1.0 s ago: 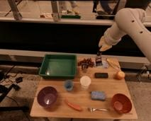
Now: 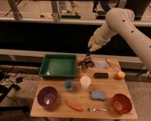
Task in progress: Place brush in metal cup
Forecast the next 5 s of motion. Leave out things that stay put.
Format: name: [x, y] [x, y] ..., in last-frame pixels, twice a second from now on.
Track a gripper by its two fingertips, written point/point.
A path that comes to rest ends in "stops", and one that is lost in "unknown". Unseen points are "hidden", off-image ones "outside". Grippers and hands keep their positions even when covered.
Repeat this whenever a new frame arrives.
black-handled brush: [88, 58] [87, 59] [85, 59] [84, 60] [83, 61] [83, 61] [84, 60] [85, 60] [85, 60] [85, 61] [85, 62]
robot's right gripper: [90, 48]/[89, 46] [89, 50]/[88, 47] [86, 51]/[85, 48] [84, 51]/[83, 49] [83, 52]/[82, 49] [84, 52]/[83, 49] [86, 50]/[85, 47] [86, 50]/[85, 47] [86, 51]/[85, 48] [86, 51]/[85, 49] [86, 53]/[85, 50]

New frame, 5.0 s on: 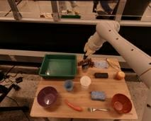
robot's right gripper: [86, 53]/[85, 50] [85, 54]/[84, 51] [83, 54]/[82, 52] [83, 55]/[82, 53] [83, 55]/[82, 53] [83, 55]/[82, 53] [83, 55]/[82, 53] [83, 55]/[82, 53] [83, 55]/[82, 53] [84, 56]/[82, 52] [86, 60]/[80, 48]

